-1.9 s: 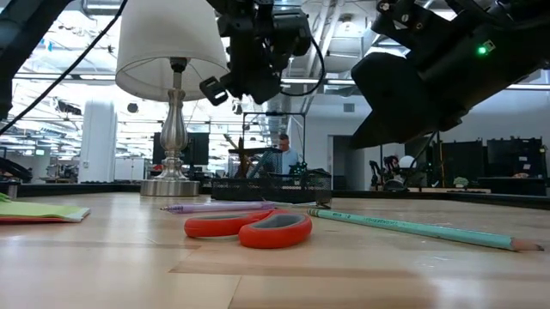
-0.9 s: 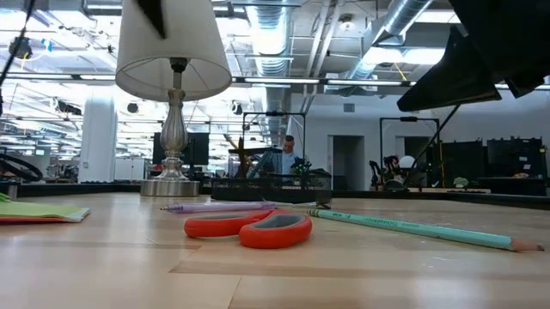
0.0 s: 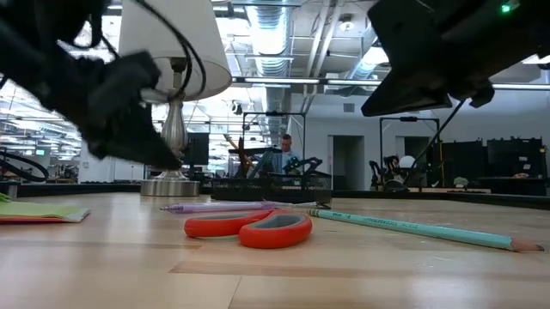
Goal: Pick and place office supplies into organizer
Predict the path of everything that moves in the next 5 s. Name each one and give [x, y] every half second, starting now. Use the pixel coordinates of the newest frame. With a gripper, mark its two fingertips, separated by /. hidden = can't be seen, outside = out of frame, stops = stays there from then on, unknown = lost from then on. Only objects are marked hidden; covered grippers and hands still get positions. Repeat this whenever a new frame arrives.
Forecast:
purple pen: [219, 207] [219, 207] [219, 207] [219, 207] [219, 207] [219, 207] [219, 207] [219, 207] [219, 206] [223, 188] [230, 159]
robot's left gripper: [176, 170]/[179, 169] [196, 192]/[199, 190] [203, 183]/[206, 181] [210, 175]/[211, 174] [209, 177]/[216, 173] [205, 181]/[213, 176] [218, 213]/[230, 217] [192, 229]/[204, 236] [195, 229]/[205, 235] [199, 229]/[201, 230] [213, 195]/[214, 196]
robot's right gripper: [364, 111]/[364, 111] [356, 115]/[356, 115] [355, 116]/[355, 116] [355, 116]/[355, 116] [354, 118]/[354, 118] stops

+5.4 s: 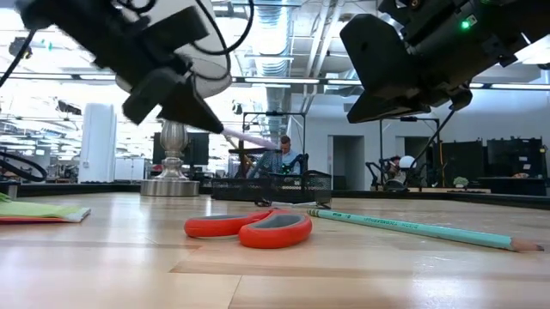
purple pen: [235, 135] [238, 100] [237, 109] [242, 135] [248, 158] [250, 166] stops
robot's left gripper: [222, 130]/[222, 131] [234, 91]/[233, 92] [228, 103]/[227, 104] [235, 128]/[234, 129] [240, 143]/[234, 146] [243, 132]/[237, 136] [251, 107]/[246, 111] [253, 29]/[250, 35] [231, 28]/[230, 31] [224, 35]/[222, 38] [217, 39]/[215, 42]
robot's right gripper: [349, 118]/[350, 118] [347, 121]/[348, 121] [345, 121]/[345, 122] [341, 121]/[341, 121] [337, 124]/[337, 124] [337, 129]/[337, 129] [337, 129]/[338, 129] [366, 91]/[366, 92] [359, 159]/[359, 159] [353, 188]/[354, 188] [343, 202]/[344, 202]

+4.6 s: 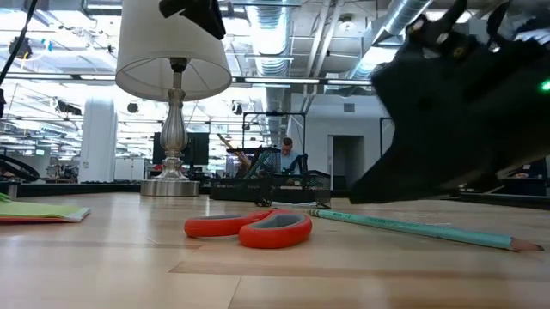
teal pencil: [421, 229] [408, 229] [402, 229] [415, 230] [415, 230] [415, 230] [416, 230] [418, 227] [411, 227] [403, 226] [399, 226]
robot's left gripper: [224, 35]/[222, 38] [216, 40]/[213, 43] [216, 40]/[214, 43] [216, 40]/[214, 43] [216, 40]/[214, 43] [216, 41]/[214, 44] [216, 42]/[214, 45] [214, 43]/[212, 46] [213, 44]/[212, 46] [213, 41]/[212, 44] [209, 31]/[210, 34]
robot's right gripper: [351, 195]/[351, 195] [340, 214]/[340, 214] [332, 222]/[333, 222] [313, 201]/[326, 200] [328, 174]/[340, 173] [346, 192]/[359, 190] [335, 223]/[349, 221] [346, 236]/[356, 233] [342, 233]/[346, 232] [330, 215]/[331, 215] [324, 177]/[325, 177]

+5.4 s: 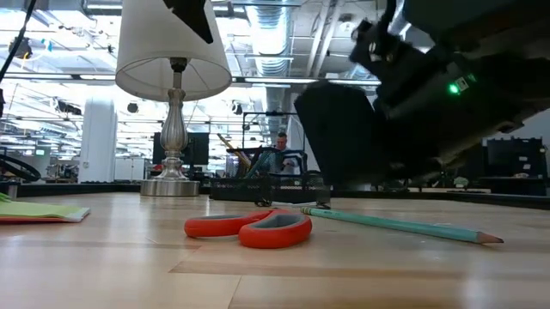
teal pencil: [399, 226] [399, 226] [399, 226] [440, 229] [450, 232] [455, 236] [460, 235] [463, 235] [473, 235] [459, 235] [454, 229]
red-handled scissors: [254, 225] [254, 225] [243, 226] stops
robot's right gripper: [327, 179]/[327, 179] [316, 203]/[329, 201] [322, 244]/[338, 241] [365, 208]/[378, 203] [416, 171]/[424, 171] [447, 220]/[452, 219] [475, 212]/[476, 209] [493, 215]/[494, 215] [485, 182]/[485, 182] [491, 239]/[495, 236] [458, 248]/[465, 243]

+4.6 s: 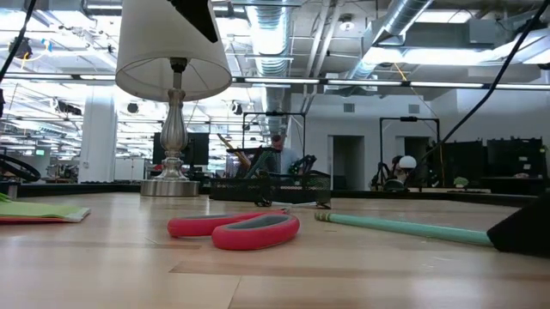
teal pencil: [453, 234] [454, 228] [455, 228] [455, 228] [450, 229] [448, 229] [447, 229] [444, 229] [443, 229] [449, 224] [449, 223]
robot's left gripper: [214, 41]/[215, 42] [212, 44]/[213, 44] [267, 68]/[265, 66] [297, 129]/[292, 128] [337, 158]/[333, 158] [332, 204]/[327, 205] [321, 217]/[315, 219] [319, 221]/[314, 223] [316, 225]/[316, 225] [332, 214]/[332, 214] [366, 172]/[365, 172]
robot's right gripper: [487, 239]/[492, 235] [460, 252]/[466, 247] [473, 255]/[477, 250] [471, 252]/[475, 247] [469, 249]/[471, 246] [468, 249]/[470, 247] [468, 250]/[470, 248] [456, 246]/[458, 245] [453, 245]/[457, 242] [431, 242]/[439, 236] [431, 243]/[438, 237]

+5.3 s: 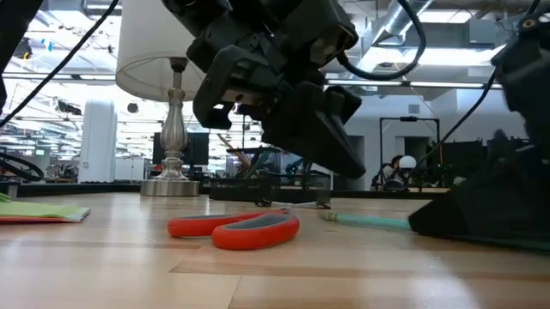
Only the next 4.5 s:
teal pencil: [446, 230] [426, 229] [423, 229] [422, 228] [429, 228] [439, 227] [442, 226] [446, 223] stops
robot's left gripper: [360, 173]/[360, 174] [336, 197]/[335, 198] [322, 212]/[311, 219] [296, 241]/[293, 242] [308, 234]/[308, 234] [320, 210]/[320, 210] [326, 204]/[326, 204] [327, 122]/[327, 122] [328, 187]/[328, 187] [342, 191]/[338, 199]
robot's right gripper: [429, 258]/[430, 257] [404, 229]/[404, 229] [400, 232]/[400, 232] [400, 232]/[400, 232] [389, 227]/[391, 227] [346, 234]/[367, 225] [359, 240]/[366, 238] [363, 227]/[368, 225] [360, 210]/[365, 209] [359, 208]/[365, 207]

